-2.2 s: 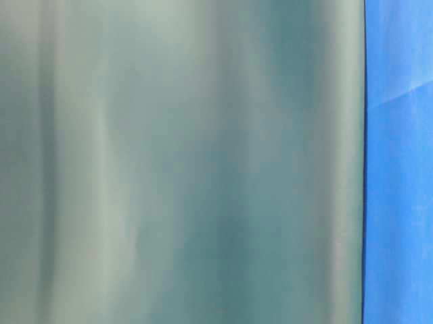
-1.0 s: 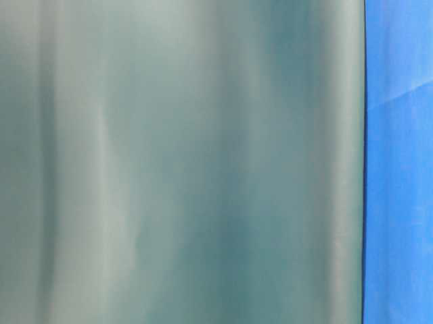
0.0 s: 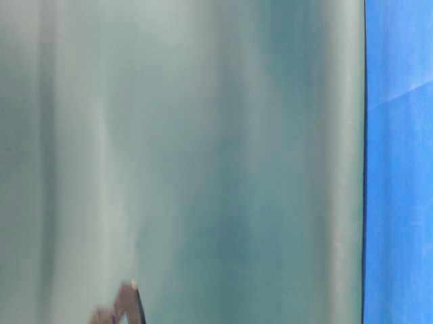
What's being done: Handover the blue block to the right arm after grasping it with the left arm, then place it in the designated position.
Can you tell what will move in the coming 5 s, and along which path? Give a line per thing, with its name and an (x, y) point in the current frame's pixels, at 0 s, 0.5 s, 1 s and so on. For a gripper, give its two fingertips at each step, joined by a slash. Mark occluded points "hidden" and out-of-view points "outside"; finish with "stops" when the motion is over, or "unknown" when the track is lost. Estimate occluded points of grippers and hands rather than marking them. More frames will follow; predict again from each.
left gripper: (102, 310)/(130, 283) (107, 165)/(131, 164) (136, 108)/(155, 119) (211, 83)/(220, 101) (274, 90)/(271, 103) (283, 93)/(278, 104) (283, 93)/(278, 105) (312, 95)/(307, 105) (359, 99)/(354, 107) outside outside

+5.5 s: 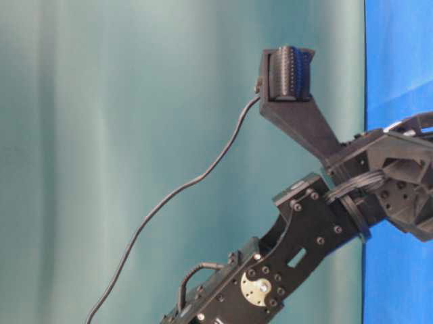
blue block: hidden hidden (418, 117) (339, 117) (241, 116) (183, 115) (183, 115) (182, 115) (156, 129) (117, 170) (103, 192)
left gripper: outside outside outside outside outside (210, 104)/(216, 120) (210, 104)/(216, 120) (210, 103)/(215, 119) (178, 113)/(190, 128) (127, 150)/(148, 154) (108, 171)/(133, 169)

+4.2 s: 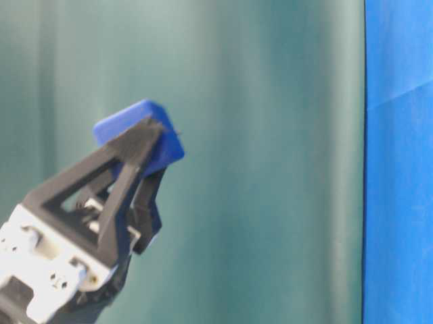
blue block: (139, 140) (103, 191) stops
left gripper: (156, 121)/(172, 134) (107, 169)/(133, 168) (108, 171)/(134, 169) (108, 172)/(133, 169) stops
right gripper: outside outside outside outside outside outside outside outside outside (64, 97)/(145, 79) (59, 177)/(145, 163)

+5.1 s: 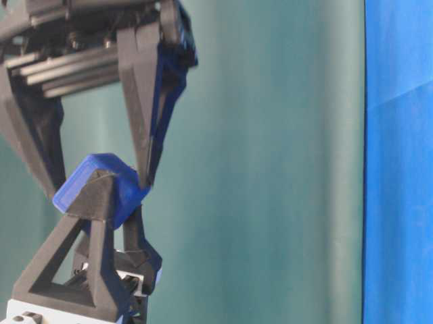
blue block: (101, 193) (99, 193) (99, 193) (99, 192) (88, 145) (77, 97) (71, 50) (72, 5) (73, 2) (90, 2) (98, 2)
left gripper: (105, 171)/(131, 169) (104, 171)/(131, 169) (103, 171)/(130, 169) (103, 171)/(130, 169) (98, 172)/(129, 168) (93, 172)/(127, 167) stops
right gripper: (58, 201)/(145, 188) (58, 224)/(147, 211) (64, 223)/(150, 210) (64, 222)/(150, 209) (60, 179)/(140, 163) (55, 137)/(131, 116) (55, 92)/(125, 67) (60, 45)/(124, 14) (73, 38)/(110, 2) (106, 28)/(104, 0) (116, 25)/(106, 0)

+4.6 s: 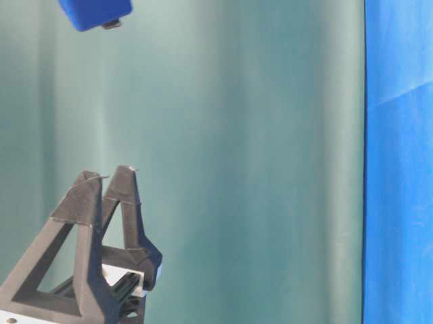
blue block: (95, 2) (98, 2) (102, 2) (104, 2) (106, 2) (125, 1) (173, 1) hidden hidden (217, 7) (301, 38)
right gripper: (113, 26)/(104, 0) (117, 25)/(107, 0) (121, 24)/(110, 0) (123, 24)/(112, 0) (125, 23)/(113, 0) (133, 20)/(121, 0) outside outside outside outside (308, 52)/(335, 21)

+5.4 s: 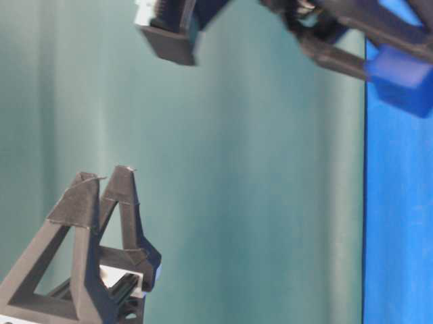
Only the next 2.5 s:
blue block: (404, 78) (431, 100) hidden hidden hidden hidden
right gripper: (408, 90)/(432, 57) outside outside outside outside (359, 106)/(388, 84)

